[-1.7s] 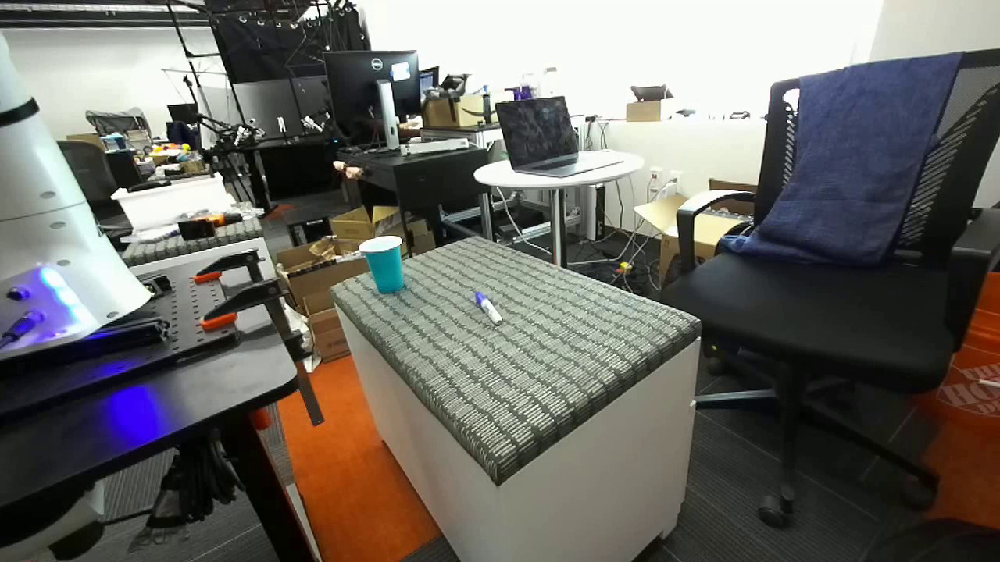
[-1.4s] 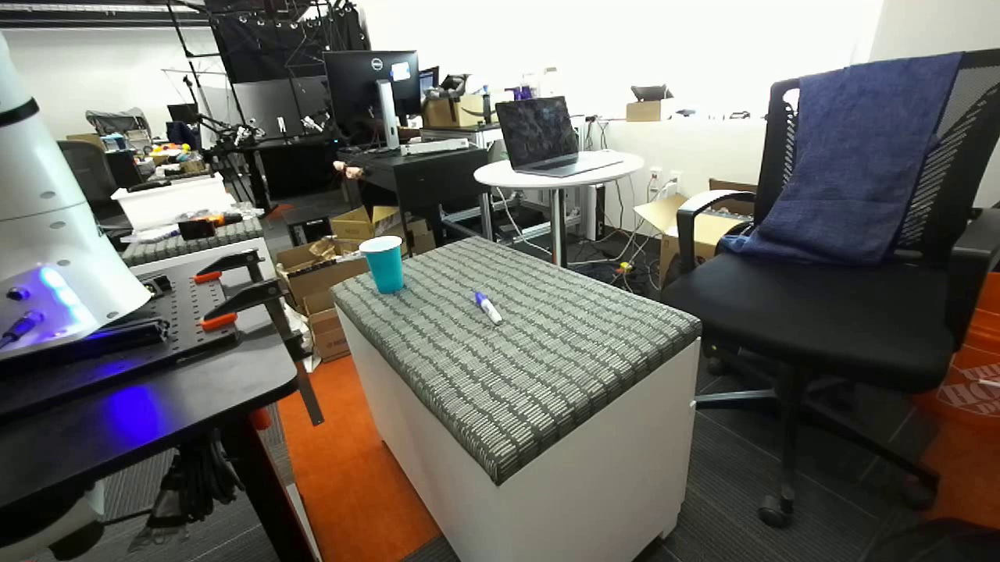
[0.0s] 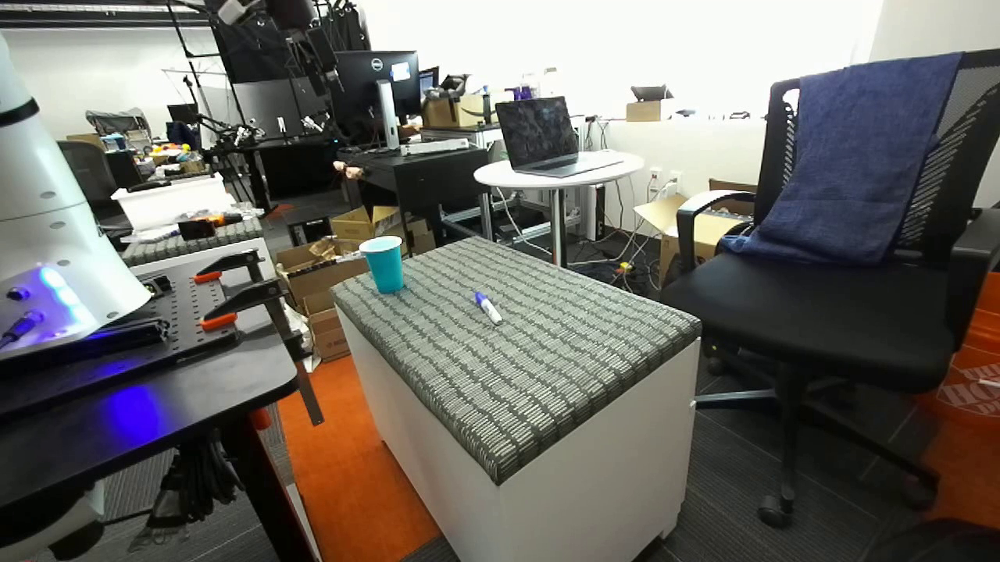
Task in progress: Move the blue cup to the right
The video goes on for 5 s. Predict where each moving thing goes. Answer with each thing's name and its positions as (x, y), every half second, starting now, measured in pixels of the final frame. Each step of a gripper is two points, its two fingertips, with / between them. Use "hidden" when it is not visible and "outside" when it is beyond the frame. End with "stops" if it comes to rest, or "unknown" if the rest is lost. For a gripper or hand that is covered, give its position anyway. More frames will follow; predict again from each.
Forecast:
gripper: (339, 92)/(324, 93) (357, 121)/(341, 119) (367, 147)/(351, 144) (374, 169)/(357, 164) (374, 171)/(357, 166) (375, 189)/(359, 183) (385, 213)/(366, 205) (395, 237)/(375, 227) (396, 255)/(376, 244) (404, 261)/(383, 249) (404, 266)/(390, 258)

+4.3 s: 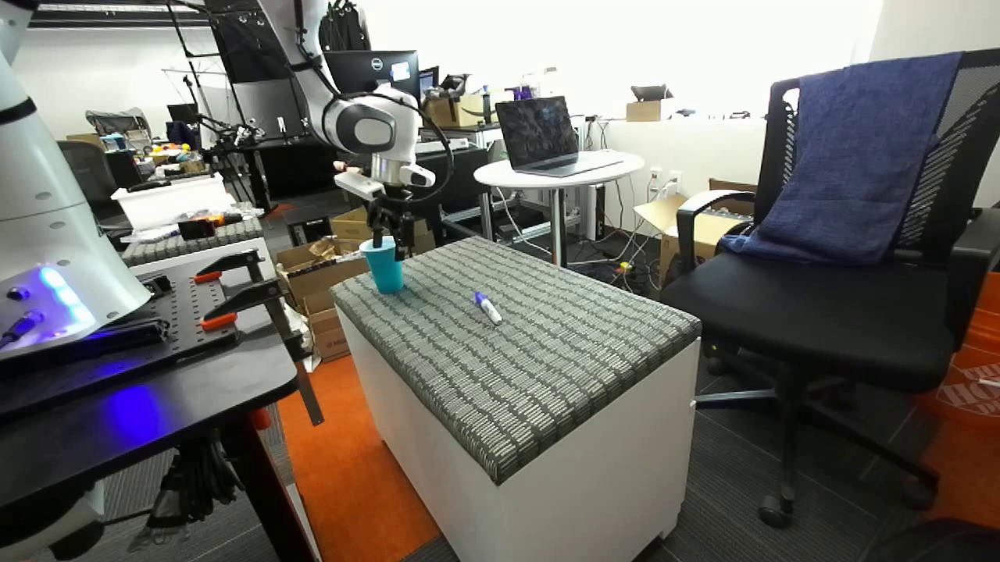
blue cup: (383, 264) (385, 264) (388, 264) (394, 258) (409, 240) (425, 221) (443, 209) (466, 204) (490, 211) (514, 224) (539, 237)
gripper: (400, 260)/(379, 247) (406, 264)/(387, 253) (402, 265)/(394, 261) (400, 261)/(400, 261) (414, 243)/(413, 242) (432, 219)/(432, 218) (452, 207)/(452, 206) (473, 202)/(473, 202) (500, 204)/(499, 203) (530, 215)/(530, 215) (548, 235)/(548, 235)

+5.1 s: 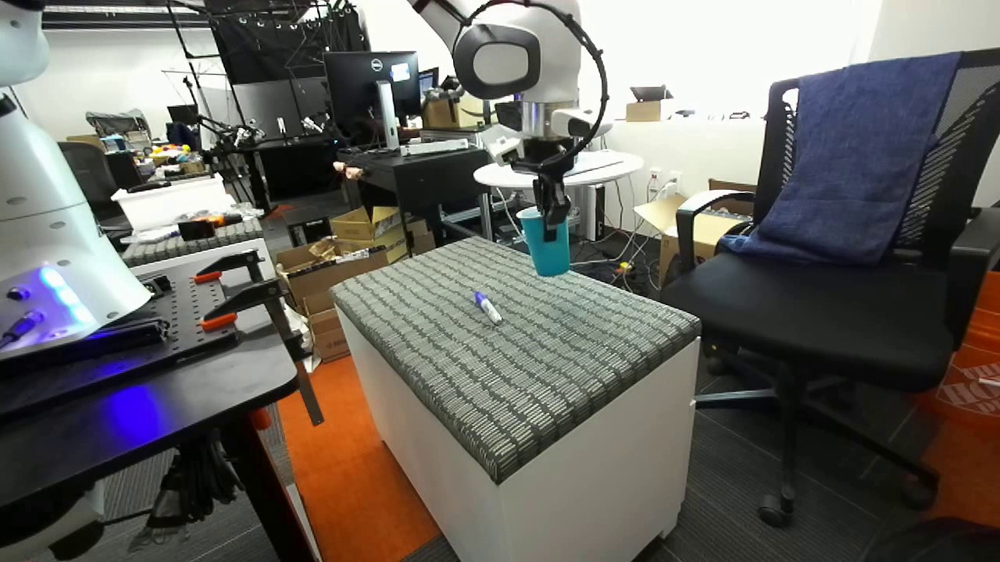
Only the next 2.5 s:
blue cup: (545, 240) (549, 260) (552, 279) (555, 289) stops
gripper: (550, 242)/(550, 241) (553, 267)/(553, 266) (556, 283)/(555, 283) (560, 292)/(555, 281) (564, 289)/(553, 263) (552, 263)/(540, 238)

